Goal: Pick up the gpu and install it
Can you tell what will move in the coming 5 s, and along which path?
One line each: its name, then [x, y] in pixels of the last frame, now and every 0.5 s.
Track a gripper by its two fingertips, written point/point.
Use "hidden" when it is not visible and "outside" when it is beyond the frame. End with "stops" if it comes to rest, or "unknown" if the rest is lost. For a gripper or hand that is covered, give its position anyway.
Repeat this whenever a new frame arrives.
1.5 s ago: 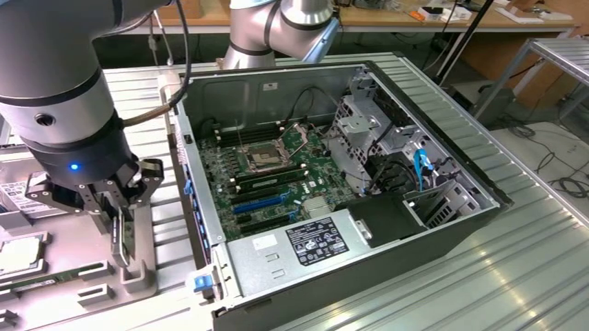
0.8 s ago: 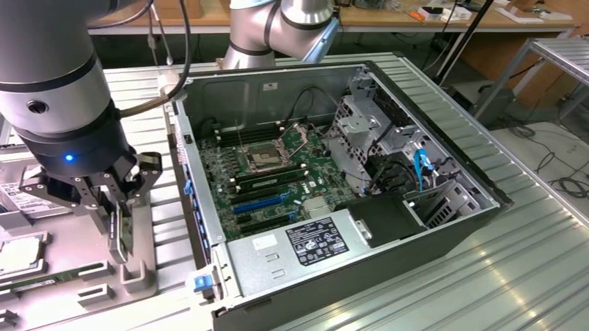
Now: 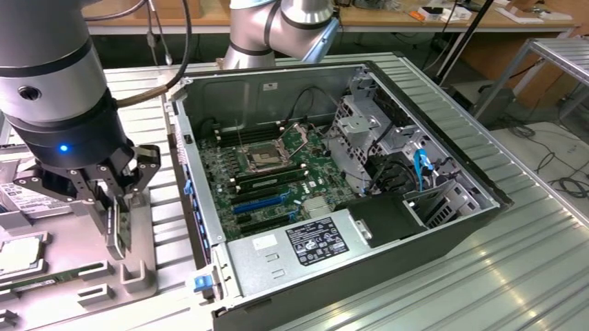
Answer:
graphics card: [116, 214] [115, 212] [114, 209] [113, 207] [111, 203] [109, 199] [104, 190] [101, 184] [98, 179] [94, 171] [92, 166]
gripper: [124, 205]/[109, 207] [122, 201]/[107, 203] [120, 196]/[104, 199] [120, 196]/[104, 198] [119, 194]/[103, 196] [116, 188]/[100, 190] [113, 180]/[96, 182] [109, 171]/[91, 174] [106, 164]/[88, 167] [102, 156]/[83, 158] [99, 148]/[80, 151]

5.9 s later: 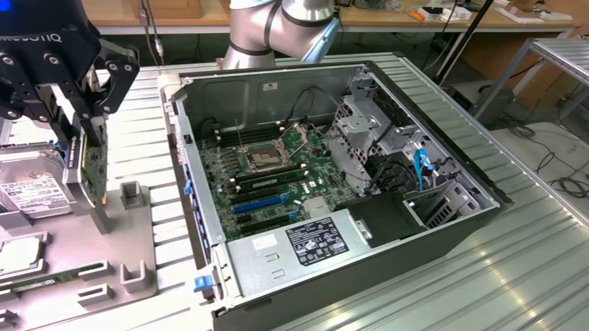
graphics card: [88, 156] [93, 155] [97, 154] [102, 153] [112, 150] [121, 149] [130, 147] [139, 145] [148, 143] [156, 141] [164, 140]
gripper: [94, 138]/[74, 140] [94, 138]/[74, 140] [100, 137]/[80, 139] [111, 135]/[92, 137] [120, 134]/[101, 136] [127, 133]/[108, 135] [138, 132]/[120, 134] [147, 131]/[129, 132] [156, 129]/[139, 131] [167, 128]/[149, 130] [174, 127]/[157, 129]

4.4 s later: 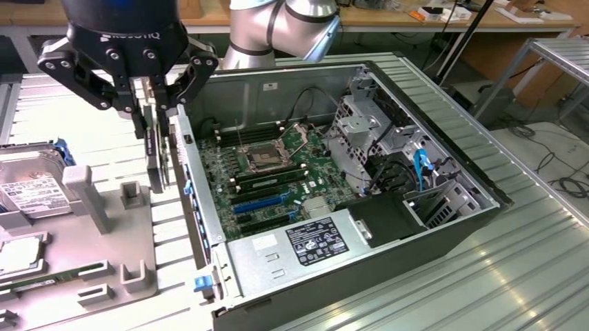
graphics card: [155, 142] [163, 140] [172, 138] [185, 136] [197, 134] [207, 132] [216, 131] [223, 130] [231, 129] [239, 127] [248, 125]
gripper: [165, 128]/[148, 130] [173, 127]/[155, 129] [180, 126]/[164, 128] [191, 125]/[175, 126] [204, 123]/[188, 125] [217, 121]/[201, 123] [226, 120]/[211, 121] [232, 119]/[217, 121] [240, 118]/[225, 119] [248, 117]/[233, 118] [256, 116]/[242, 117]

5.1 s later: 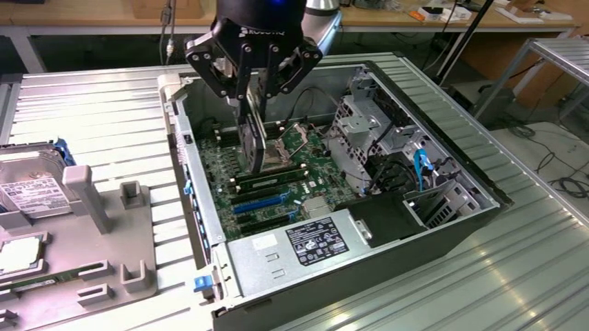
graphics card: [249, 125] [257, 124] [265, 122] [273, 121] [281, 119] [289, 117] [295, 116] [300, 115] [305, 113] stops
gripper: [259, 116]/[245, 117] [266, 115]/[252, 116] [273, 114]/[260, 115] [282, 113]/[269, 114] [290, 111]/[277, 113] [299, 110]/[286, 111] [308, 109]/[296, 110] [316, 108]/[304, 109] stops

